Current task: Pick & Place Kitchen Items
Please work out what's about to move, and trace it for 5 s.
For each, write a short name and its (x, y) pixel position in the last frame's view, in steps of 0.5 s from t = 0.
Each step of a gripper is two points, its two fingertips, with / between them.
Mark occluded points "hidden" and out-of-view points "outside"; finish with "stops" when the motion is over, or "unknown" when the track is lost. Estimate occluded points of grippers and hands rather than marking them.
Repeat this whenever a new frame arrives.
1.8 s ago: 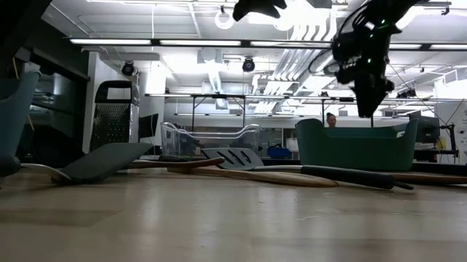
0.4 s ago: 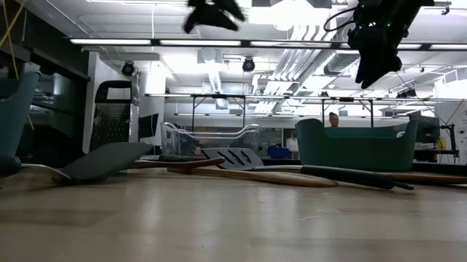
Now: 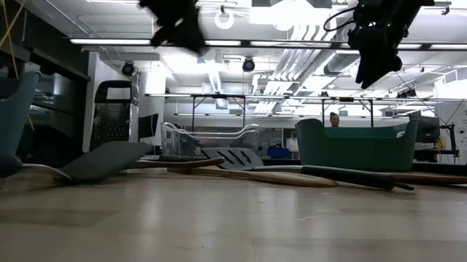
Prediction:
black ladle: (93, 151) (93, 151) (93, 151) (93, 151) (93, 151) (93, 151) (91, 151) (92, 140) (96, 121) (108, 94) (137, 59)
robot's left gripper: (204, 56)/(210, 51) (163, 98)/(169, 95) (142, 121)/(148, 118) (139, 144)/(137, 145) (142, 156)/(135, 158) (144, 164)/(136, 167) (140, 165)/(136, 166) (135, 166)/(133, 166) (134, 148)/(132, 148) (160, 110)/(159, 108) (194, 67)/(194, 65)

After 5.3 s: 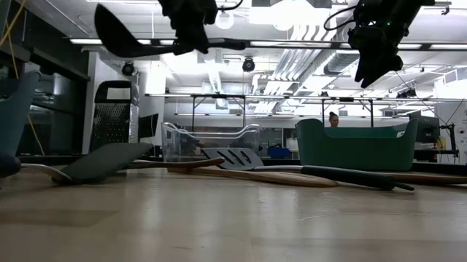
black ladle: (159, 41) (164, 36) (161, 36) (139, 34) (115, 10) (77, 1) (44, 10) (18, 31) (7, 31) (12, 43) (14, 52)
robot's left gripper: (207, 51)/(208, 49) (213, 46)/(214, 42) (209, 48)/(210, 44) (187, 57)/(189, 54) (163, 35)/(165, 32) (129, 19)/(132, 17) (85, 38)/(89, 37) (24, 45)/(27, 45) outside outside outside

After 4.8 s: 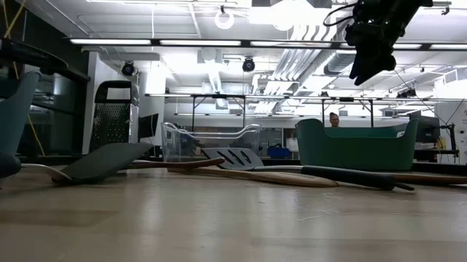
black ladle: (15, 49) (13, 56) (12, 62) (12, 65) stops
robot's left gripper: outside outside outside outside outside outside (72, 26)/(80, 21) (125, 38)/(132, 37) (136, 41)/(143, 40) (154, 46)/(161, 44) (157, 55)/(163, 54)
robot's right gripper: (351, 77)/(356, 84) (351, 77)/(355, 84) (351, 77)/(355, 84) (351, 77)/(355, 84) (351, 77)/(355, 84) (352, 78)/(356, 84) (372, 76)/(377, 86) (373, 70)/(377, 82) (347, 73)/(352, 81) (342, 105)/(348, 111) (343, 138)/(352, 140)

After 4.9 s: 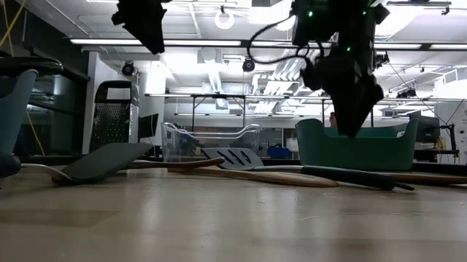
wooden spatula: (401, 178) (401, 178) (401, 178) (401, 178) (401, 178) (401, 177) (401, 177) (401, 176) (404, 175) (405, 172) (397, 154)
robot's right gripper: (342, 131)/(350, 134) (340, 154)/(351, 155) (335, 160)/(346, 158) (348, 171)/(358, 170) (365, 181)/(374, 179) (366, 182)/(371, 180) (368, 181)/(371, 180) (368, 181)/(371, 180) (368, 173)/(371, 173) (368, 172)/(370, 172) (361, 154)/(363, 155)

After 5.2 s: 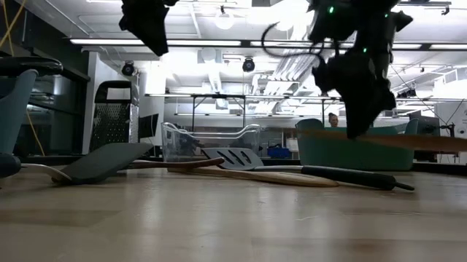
wooden spatula: (390, 140) (343, 103) (304, 53) (296, 33) (292, 25) (288, 27) (283, 29) (284, 27) (285, 22) (287, 17) (274, 15)
robot's left gripper: (162, 55)/(167, 53) (193, 38)/(198, 33) (228, 7)/outside (256, 0)/outside outside outside outside outside outside outside outside
robot's right gripper: (353, 137)/(355, 138) (321, 97)/(323, 100) (293, 45)/(294, 49) (286, 12)/(285, 17) (283, 7)/(282, 13) (278, 5)/(277, 11) (273, 9)/(271, 14) (273, 11)/(272, 17) (278, 6)/(274, 24) (292, 6)/(287, 27) (298, 22)/(294, 41)

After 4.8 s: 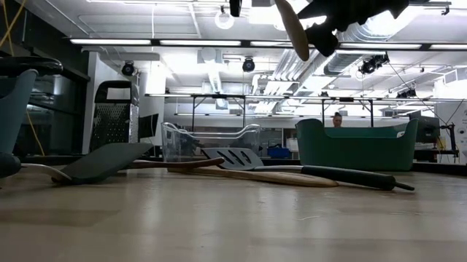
wooden spatula: (287, 15) (253, 17) (202, 16) (115, 8) hidden hidden (36, 4) (15, 1) (6, 13) (4, 16) hidden
robot's left gripper: outside outside outside outside outside outside (60, 33)/(66, 30) (18, 25)/(27, 24) outside outside outside
robot's right gripper: (297, 18)/(292, 38) (302, 24)/(297, 43) (306, 37)/(303, 53) (305, 41)/(303, 56) (305, 42)/(304, 57) (305, 43)/(304, 57) (304, 44)/(304, 59) (305, 45)/(304, 59) (305, 45)/(304, 59) (306, 46)/(305, 60) (308, 48)/(307, 62)

